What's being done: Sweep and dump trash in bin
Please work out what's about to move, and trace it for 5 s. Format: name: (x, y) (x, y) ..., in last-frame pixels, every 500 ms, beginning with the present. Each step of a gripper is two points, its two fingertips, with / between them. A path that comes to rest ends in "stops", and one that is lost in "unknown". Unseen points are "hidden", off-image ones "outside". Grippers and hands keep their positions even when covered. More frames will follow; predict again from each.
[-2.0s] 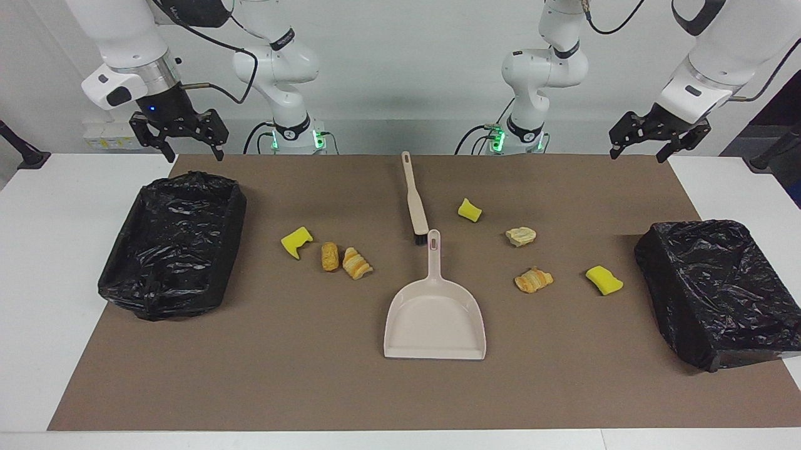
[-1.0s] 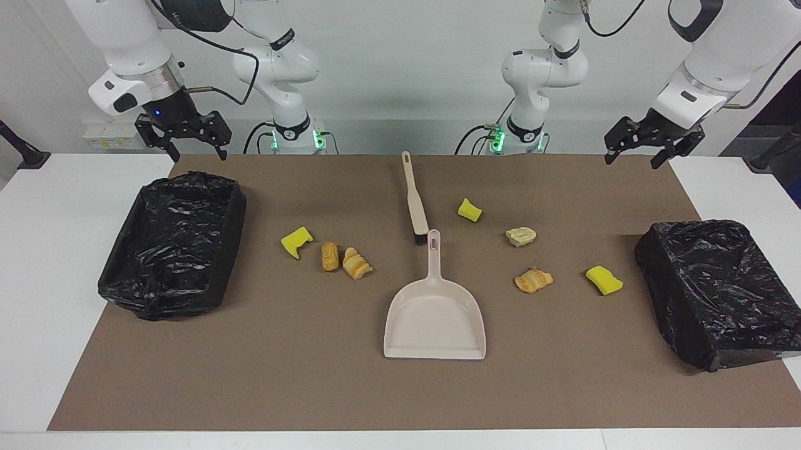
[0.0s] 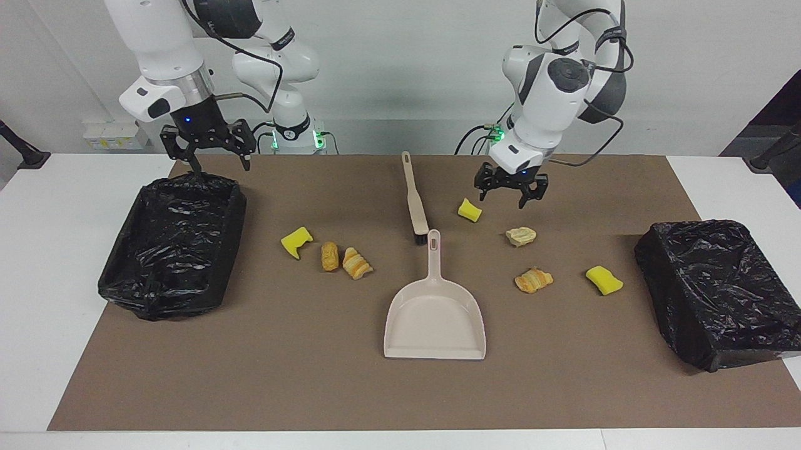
beige dustpan: (434, 312) (434, 312) (434, 312) (434, 312) (434, 312) (433, 313) (432, 314) (422, 286) (411, 255) (409, 235) (415, 225)
beige hand brush: (414, 201) (414, 201) (414, 201) (414, 201) (414, 201) hidden hidden (493, 183) (537, 202) (578, 226) (599, 247)
small yellow sponge piece: (469, 210) (469, 210) (469, 210) (469, 210) (469, 210) (469, 210) (469, 210) (487, 216) stops
robot's left gripper: (483, 200)/(519, 206) (426, 191)/(458, 199) (398, 174)/(427, 181) (395, 171)/(419, 177) (403, 176)/(411, 178) (412, 163)/(421, 164) (437, 140)/(445, 141) (473, 143)/(482, 142) (514, 166)/(524, 164) (582, 197)/(591, 195) (594, 220)/(603, 219)
robot's right gripper: (200, 173)/(246, 169) (210, 193)/(255, 189) (302, 224)/(343, 223) (394, 227)/(431, 231) (422, 247)/(456, 248) (424, 252)/(447, 252) (428, 253)/(440, 253) (409, 231)/(422, 230) (363, 196)/(374, 190) (338, 215)/(343, 204) (353, 214)/(355, 204)

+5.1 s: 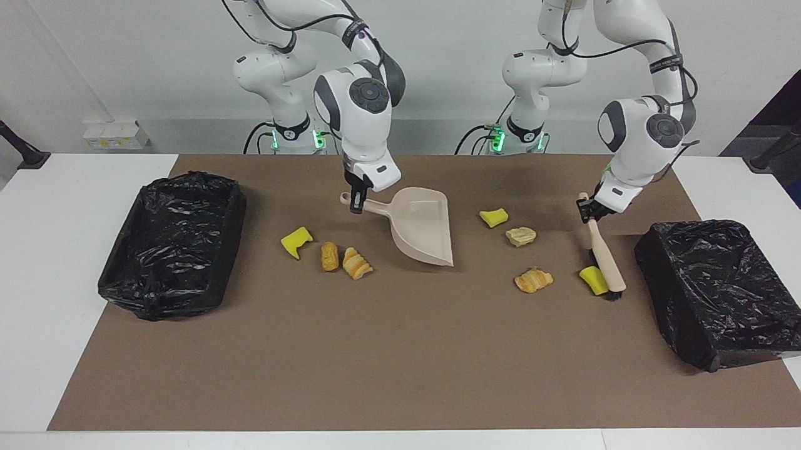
beige dustpan: (417, 222) (413, 224) (409, 233) (411, 240) stops
beige hand brush: (603, 251) (542, 254) (510, 245) (518, 265) (492, 258) (453, 229) (449, 209) (485, 205) (514, 197) (511, 191) (490, 206)
large yellow sponge piece: (595, 280) (527, 278) (487, 266) (488, 267) (473, 259) (424, 233) (413, 233) stops
striped croissant piece: (533, 280) (498, 279) (467, 279) (465, 278) (460, 276) (442, 265) (428, 256) stops
robot's left gripper: (585, 222)/(594, 221) (530, 220)/(539, 221) (507, 211)/(516, 213) (520, 231)/(529, 233) (492, 227)/(501, 230) (455, 198)/(463, 201) (447, 176)/(455, 179) (466, 179)/(474, 178) (492, 178)/(499, 173) (486, 169)/(493, 165) (463, 187)/(470, 184)
robot's right gripper: (357, 213)/(358, 203) (354, 214)/(356, 204) (353, 222)/(355, 212) (353, 230)/(356, 220) stops

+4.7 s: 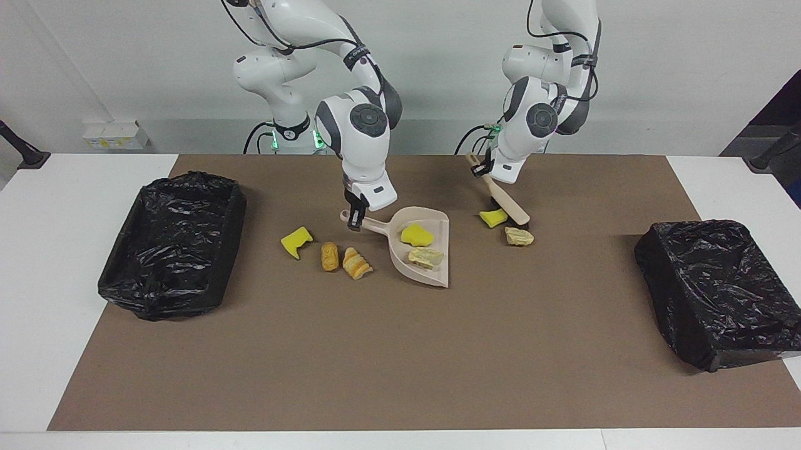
beige dustpan: (413, 243) (412, 244) (412, 244) (412, 244) (412, 244) (412, 244) (412, 244) (412, 244) (409, 244) (386, 243) (313, 235)
beige hand brush: (502, 194) (479, 217) (434, 217) (480, 227) (508, 230) (505, 229) (453, 220) (459, 221) (493, 229) (491, 223) (454, 209)
small yellow sponge piece: (493, 217) (466, 231) (421, 236) (458, 247) (458, 248) (450, 244) (429, 231) (418, 225) (415, 225) (394, 222) (325, 212)
large yellow sponge piece: (417, 235) (417, 235) (405, 240) (404, 241) (404, 241) (404, 241) (403, 242) (402, 243) (399, 242) (374, 240) (299, 232)
pale bread chunk: (519, 236) (515, 259) (512, 260) (512, 260) (511, 260) (491, 258) (441, 251) (431, 249) (428, 249) (405, 248) (332, 239)
striped croissant piece: (425, 257) (424, 257) (422, 260) (424, 261) (424, 261) (424, 261) (419, 259) (412, 256) (408, 256) (381, 256) (302, 251)
robot's left gripper: (477, 176)/(484, 173) (454, 195)/(461, 193) (417, 188)/(425, 188) (458, 198)/(467, 196) (511, 204)/(519, 200) (487, 202)/(495, 201) (440, 188)/(448, 190) (447, 193)/(456, 194) (478, 201)/(487, 200) (482, 196)/(491, 194) (434, 179)/(442, 178)
robot's right gripper: (356, 230)/(358, 221) (355, 233)/(357, 223) (355, 233)/(357, 223) (355, 233)/(357, 223) (355, 233)/(357, 223) (355, 233)/(357, 223) (355, 233)/(357, 223) (355, 233)/(357, 223) (352, 233)/(355, 224) (329, 230)/(333, 221) (251, 226)/(256, 214)

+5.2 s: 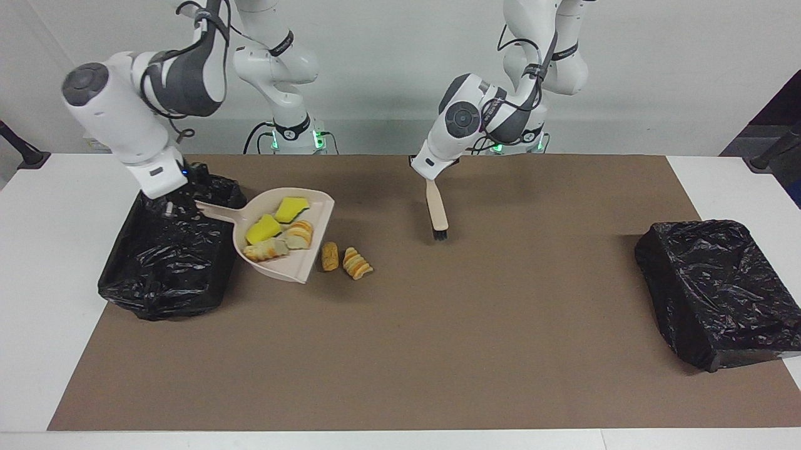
beige dustpan: (278, 231) (179, 206) (150, 221) (151, 224) (160, 208) (186, 188) (213, 199) (241, 213) (257, 221) (295, 255) (318, 266)
beige hand brush: (434, 202) (439, 191) (437, 189) stops
small yellow sponge piece: (292, 207) (192, 185) (178, 202) (202, 214) (213, 216) hidden hidden hidden hidden (213, 216) (213, 216)
large yellow sponge piece: (263, 229) (162, 204) (153, 223) (187, 233) (198, 232) stops
pale bread chunk: (298, 234) (201, 211) (189, 227) (210, 236) (214, 235) (214, 235) hidden hidden hidden (214, 235) (214, 235)
striped croissant piece: (265, 249) (166, 223) (159, 244) (189, 261) (195, 264) (191, 268) stops
robot's left gripper: (422, 171)/(431, 170) (424, 163)/(432, 162) (423, 163)/(437, 161) (450, 177)/(479, 175) (523, 198)/(557, 194) (578, 184)/(616, 182) (597, 185)/(637, 183) (605, 181)/(645, 179) stops
robot's right gripper: (206, 221)/(212, 209) (98, 193)/(105, 182) (58, 209)/(63, 197) (72, 214)/(77, 202) (42, 166)/(49, 154) (82, 134)/(92, 124) (179, 156)/(192, 150) (179, 156)/(192, 150) (194, 159)/(209, 153) (240, 193)/(254, 187) (268, 198)/(282, 193)

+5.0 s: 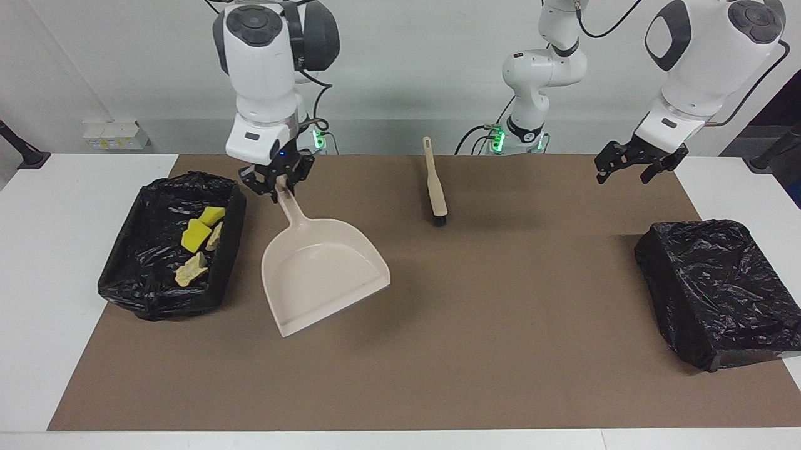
beige dustpan: (319, 266) (401, 281) (432, 291) (442, 298) stops
beige hand brush: (434, 186) (434, 186) hidden hidden (434, 186) (434, 186) (434, 186) (434, 186) (434, 186) (430, 185) (396, 179)
robot's left gripper: (603, 181)/(644, 180) (603, 181)/(643, 180) (603, 181)/(643, 180) (602, 181)/(642, 180) (596, 188)/(636, 188) (591, 205)/(632, 206) (554, 242)/(594, 247) (531, 255)/(570, 261) (524, 255)/(563, 261) (495, 252)/(533, 261) (449, 247)/(485, 257)
robot's right gripper: (274, 200)/(288, 195) (382, 217)/(395, 215) (432, 232)/(444, 230) (432, 240)/(444, 239) (414, 226)/(449, 224) (391, 186)/(428, 184) (413, 153)/(444, 148) (413, 157)/(441, 152) (419, 160)/(440, 157) (424, 159)/(431, 158) (393, 147)/(402, 146)

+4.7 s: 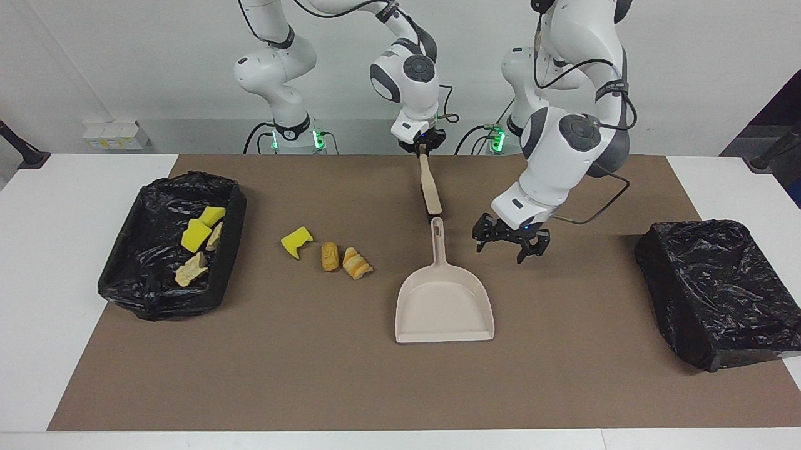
beige dustpan: (443, 299) (443, 299) (443, 299) (443, 299) (439, 296) (452, 294) (465, 284) (463, 272) (446, 261) (432, 255) (435, 256)
beige hand brush: (428, 184) (380, 176) (315, 208) (281, 232) (286, 236) (323, 230) (323, 225) (307, 222) (313, 225) (345, 230) (379, 221)
notched yellow sponge piece: (297, 240) (297, 240) (297, 240) (297, 240) (307, 237) (344, 235) (359, 234) (364, 234) (364, 234) (365, 234) (401, 234)
small brown bread roll: (329, 256) (329, 256) (329, 256) (329, 256) (329, 256) (344, 255) (358, 254) (363, 254) (363, 254) (362, 254) (397, 254)
striped croissant piece: (357, 262) (357, 262) (357, 262) (357, 262) (357, 262) (365, 261) (380, 260) (386, 260) (385, 260) (382, 259) (417, 261)
robot's left gripper: (481, 251)/(518, 261) (440, 250)/(475, 259) (419, 241)/(452, 249) (423, 242)/(445, 246) (435, 238)/(446, 240) (480, 239)/(491, 245) (512, 241)/(521, 249) (528, 245)/(531, 256) (499, 247)/(501, 257) (489, 242)/(491, 252) (488, 242)/(491, 251)
robot's right gripper: (418, 157)/(426, 156) (374, 144)/(383, 143) (313, 167)/(323, 167) (262, 200)/(272, 200) (272, 200)/(281, 199) (317, 194)/(326, 193) (334, 187)/(343, 187) (300, 182)/(309, 183) (311, 190)/(319, 191) (344, 196)/(352, 196) (399, 188)/(407, 187)

